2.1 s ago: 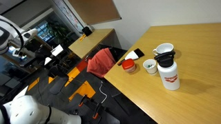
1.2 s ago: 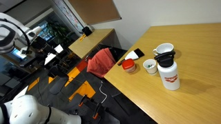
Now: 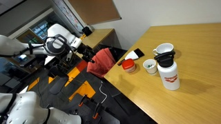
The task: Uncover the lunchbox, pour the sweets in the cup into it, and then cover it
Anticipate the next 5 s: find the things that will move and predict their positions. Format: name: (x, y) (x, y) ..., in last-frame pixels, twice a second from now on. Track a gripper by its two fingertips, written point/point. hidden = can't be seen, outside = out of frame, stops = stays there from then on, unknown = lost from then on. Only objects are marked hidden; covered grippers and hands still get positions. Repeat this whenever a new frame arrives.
gripper: (94, 62)/(95, 55) (98, 64)/(100, 56) (111, 67)/(112, 59) (117, 69)/(118, 61) (118, 70)/(119, 61) (124, 70)/(124, 62) (128, 71)/(127, 63) (128, 70)/(127, 64) (128, 70)/(128, 66) (128, 70)/(128, 68) (128, 68)/(128, 67)

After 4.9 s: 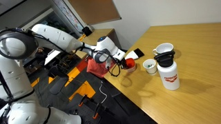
red lunchbox lid: (129, 63) (128, 62) (130, 66) (132, 69) (137, 80) (138, 85) stops
gripper: (128, 68)/(128, 68) (128, 67)/(128, 66) (128, 66)/(128, 65) (130, 74)/(130, 74) (132, 85)/(132, 84) (132, 89)/(134, 86) (131, 87)/(135, 78) (129, 80)/(134, 69) (130, 71)/(136, 61) (136, 71)/(143, 62) (141, 71)/(148, 62)

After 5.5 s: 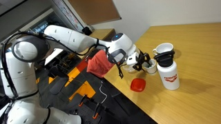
white paper cup: (151, 67) (151, 65) (146, 65) (137, 66) (129, 65) (123, 64) (120, 64) (121, 63) (123, 62) (125, 63) (126, 63)
gripper: (144, 70)/(149, 64) (147, 68)/(147, 67) (144, 67)/(144, 67) (134, 68)/(134, 68) (123, 65)/(123, 65) (115, 63)/(115, 63) (115, 64)/(115, 63) (116, 64)/(116, 63) (117, 62)/(117, 62) (119, 62)/(119, 62) (120, 62)/(120, 62)

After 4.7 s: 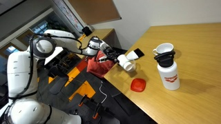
white paper cup: (126, 63) (126, 63) (126, 63) (126, 61) (127, 60) (131, 58) (133, 57) (134, 56) (136, 56) (135, 57) (140, 56)
gripper: (119, 62)/(120, 62) (120, 62)/(120, 62) (121, 63)/(121, 63) (120, 61)/(120, 61) (121, 60)/(121, 60) (126, 58)/(126, 58) (131, 55)/(132, 55) (130, 55)/(131, 55) (131, 56)/(131, 56) (131, 57)/(131, 57) (136, 56)/(136, 55)

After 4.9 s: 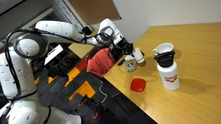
white paper cup: (138, 55) (146, 56) stops
gripper: (133, 56)/(134, 56) (141, 57)/(142, 57) (143, 57)/(144, 57) (142, 56)/(147, 51) (135, 56)/(143, 48) (130, 66)/(138, 58) (135, 78)/(139, 68) (135, 78)/(139, 68) (136, 84)/(139, 74) (136, 89)/(138, 78) (136, 91)/(138, 80)

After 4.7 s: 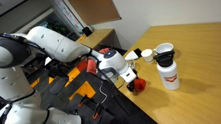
gripper: (136, 90)/(138, 79) (136, 91)/(138, 80) (134, 96)/(135, 85) (133, 94)/(134, 83) (134, 97)/(135, 85) (134, 96)/(135, 85) (136, 95)/(136, 86) (137, 95)/(138, 88) (139, 92)/(139, 89) (139, 91)/(139, 89) (138, 88)/(138, 85)

